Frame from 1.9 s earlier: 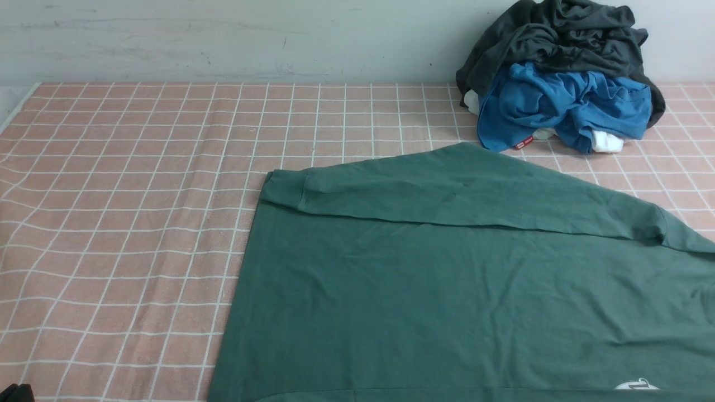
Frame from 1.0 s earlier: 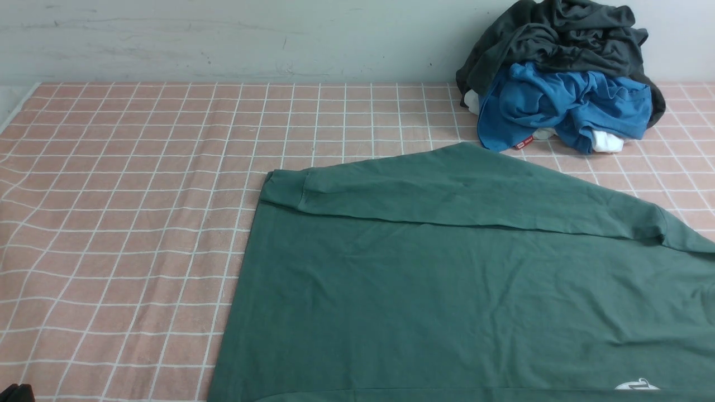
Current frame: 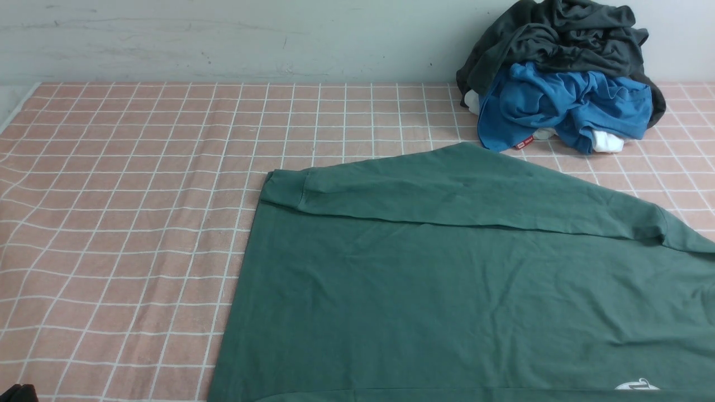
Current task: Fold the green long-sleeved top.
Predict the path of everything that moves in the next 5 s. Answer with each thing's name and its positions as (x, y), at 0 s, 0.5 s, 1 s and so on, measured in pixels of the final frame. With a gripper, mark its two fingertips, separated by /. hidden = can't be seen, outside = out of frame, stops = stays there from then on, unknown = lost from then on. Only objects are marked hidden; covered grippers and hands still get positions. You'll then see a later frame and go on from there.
green long-sleeved top: (475, 307) (475, 307) (475, 307) (475, 307) (475, 307) (475, 307) (471, 304) (467, 295) (469, 300) stops
robot's left gripper: (30, 399)/(30, 399) (93, 386)/(93, 386) (87, 357)/(87, 357) (103, 383)/(111, 387) outside outside (228, 311)/(229, 312) (274, 118)/(276, 119) (258, 186)/(259, 186) (228, 198)/(256, 209) (270, 174)/(295, 178)
robot's right gripper: outside outside outside (679, 308)/(679, 308) outside (655, 395)/(655, 395) (646, 363)/(646, 363) (681, 321)/(681, 321) (691, 322)/(691, 322) (687, 285)/(687, 285) (631, 251)/(631, 251)

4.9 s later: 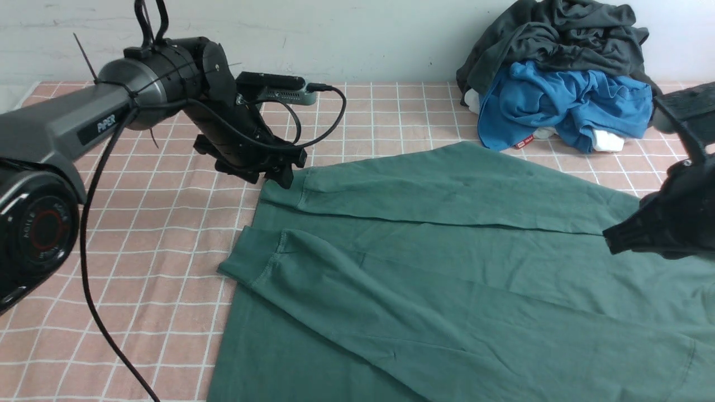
green long-sleeved top: (469, 301) (469, 301) (469, 301) (469, 301) (468, 298) (460, 305) (458, 316) stops
robot's left gripper: (260, 178)/(288, 182) (271, 176)/(293, 181) (270, 191)/(292, 196) (288, 190)/(290, 190) (285, 161)/(287, 161) (250, 180)/(252, 180) (208, 362)/(211, 362) (180, 399)/outside outside outside outside
robot's right gripper: (637, 240)/(637, 240) (627, 258)/(627, 258) (627, 258)/(627, 258) (626, 257)/(626, 257) (629, 257)/(629, 257) (635, 232)/(635, 232) (609, 279)/(609, 279) (634, 340)/(634, 340) (671, 378)/(671, 378) stops

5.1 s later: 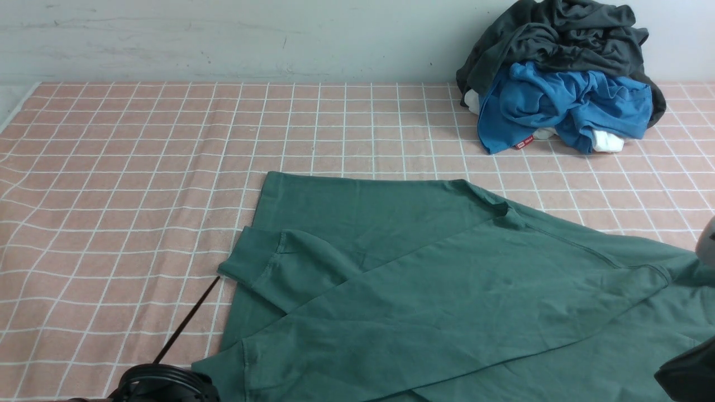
green long-sleeved top: (458, 319) (452, 320) (445, 322) (440, 325) (440, 325) (440, 324) (430, 306) (438, 266) (431, 265) stops
robot's left gripper: outside outside outside outside outside outside (184, 286)/(185, 288) (217, 169)/(218, 170) (233, 175)/(238, 180) (219, 147)/(247, 162) (245, 168)/(246, 168)
robot's right gripper: (672, 382)/(672, 382) (674, 380)/(674, 380) outside outside outside outside (609, 289)/(609, 287) (585, 205)/(585, 204) (565, 209)/(574, 198) (481, 228)/(498, 218) (509, 189)/(523, 186)

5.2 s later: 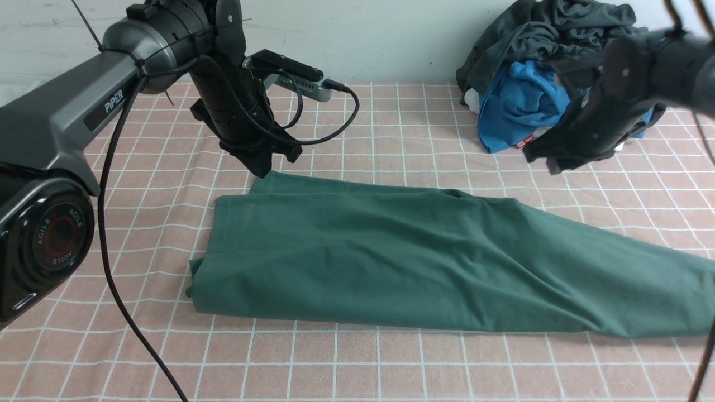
green long-sleeved top: (430, 265) (430, 265) (434, 265) (459, 262) (484, 255) (437, 256) (425, 265) stops
robot's left gripper: (264, 172)/(264, 172) (258, 271)/(258, 271) (252, 286)/(252, 286) (243, 271)/(243, 271) (198, 154)/(198, 154) (120, 92)/(120, 92) (115, 109)/(115, 109) (122, 132)/(122, 132) (48, 192)/(48, 192) outside outside
robot's right gripper: (553, 168)/(569, 165) (712, 236)/outside outside outside (696, 69)/(702, 68) (346, 194)/(350, 193) (299, 189)/(332, 174) (338, 294)/(366, 269) (388, 196)/(422, 165) (546, 190)/(575, 169) outside

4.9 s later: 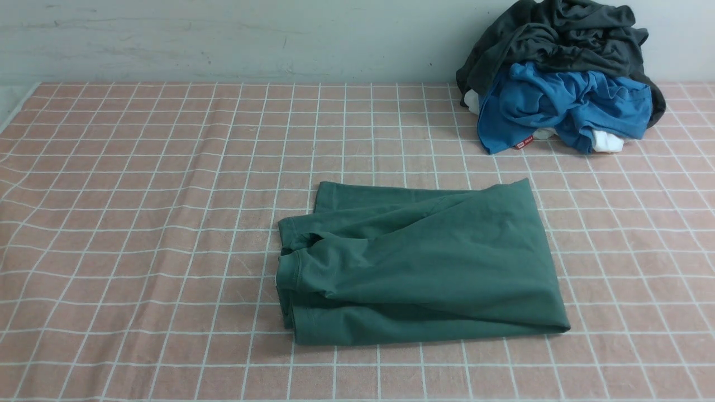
robot's left gripper: outside outside outside outside outside outside outside (14, 389)/(14, 389) outside stops

